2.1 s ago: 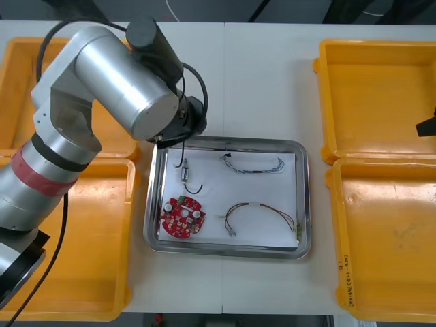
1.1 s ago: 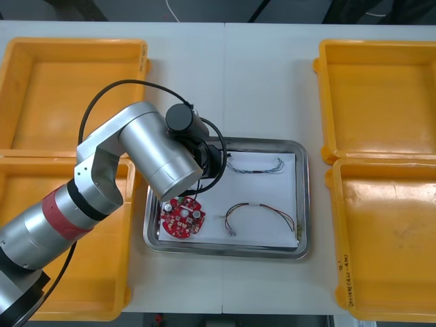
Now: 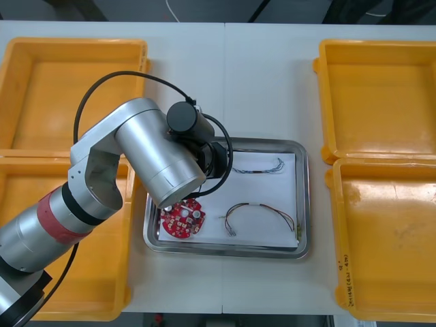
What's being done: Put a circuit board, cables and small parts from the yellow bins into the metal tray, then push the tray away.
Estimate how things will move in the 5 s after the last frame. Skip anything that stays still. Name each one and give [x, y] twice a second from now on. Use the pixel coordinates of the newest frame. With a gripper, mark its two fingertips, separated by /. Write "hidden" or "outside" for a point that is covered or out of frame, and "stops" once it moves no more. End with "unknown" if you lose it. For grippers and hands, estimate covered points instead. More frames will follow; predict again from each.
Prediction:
robot's left gripper: [217, 165]/[195, 167] [196, 154]/[172, 160] [149, 131]/[125, 137] [104, 110]/[79, 116] [61, 121]/[35, 126] [36, 140]/[10, 147] [22, 170]/outside [23, 174]/outside stops
robot's right gripper: outside outside outside [389, 174]/[412, 163] [334, 181]/[351, 162] [294, 211]/[304, 185] [253, 225]/[255, 197] [241, 250]/[239, 223] [237, 265]/[235, 239] [230, 276]/[230, 250] [226, 272]/[227, 247]

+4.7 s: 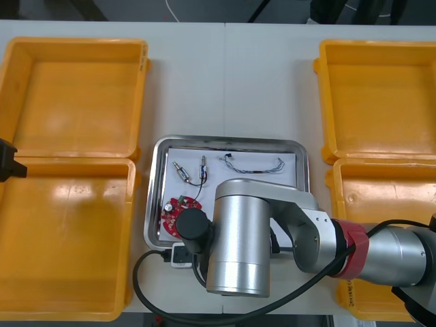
metal tray lined with white paper: [228, 197] [228, 197] [228, 197] [228, 198] [226, 184] [223, 165] [225, 140] [232, 118] [229, 106] [224, 96] [226, 82]
red circuit board: [183, 217] [183, 217] [183, 217] [183, 218] [182, 205] [181, 187] [184, 163] [191, 140] [188, 129] [184, 120] [186, 105]
grey twisted cable: [252, 166] [252, 166] [252, 166] [252, 167] [250, 154] [248, 137] [248, 116] [255, 98] [249, 85] [241, 75] [244, 63]
metal plug with black wire: [185, 175] [185, 175] [185, 175] [185, 176] [184, 164] [183, 148] [185, 127] [193, 106] [189, 95] [183, 87] [186, 74]
metal and blue plug with black wire: [202, 174] [202, 174] [202, 174] [202, 175] [201, 163] [198, 147] [201, 126] [208, 106] [204, 95] [198, 86] [201, 73]
robot's right gripper: [229, 277]/[230, 251] [223, 269]/[225, 244] [224, 268]/[225, 244] [224, 257]/[225, 250] [222, 252]/[222, 245] [220, 223]/[220, 217] [226, 189]/[226, 184] [233, 167]/[233, 162] [228, 153]/[228, 148] [222, 146]/[221, 141] [226, 125]/[226, 121]

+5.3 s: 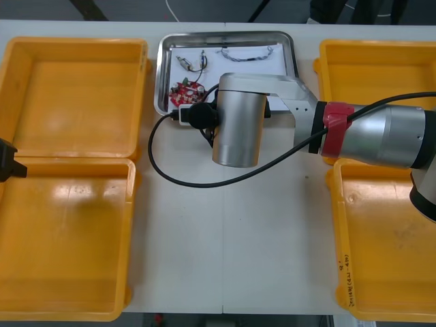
red circuit board: [187, 95] [190, 89] stops
grey twisted cable: [245, 55] [248, 50] stops
metal plug with black wire: [188, 65] [190, 58] stops
metal and blue plug with black wire: [202, 64] [205, 58] stops
robot's right gripper: [226, 115]/[226, 110] [227, 108]/[227, 104] [228, 107]/[228, 103] [226, 119]/[228, 98] [230, 123]/[232, 101] [250, 130]/[257, 106] [249, 124]/[266, 104] [318, 129]/[341, 120] [392, 140]/[417, 140] [424, 170]/outside [429, 183]/outside

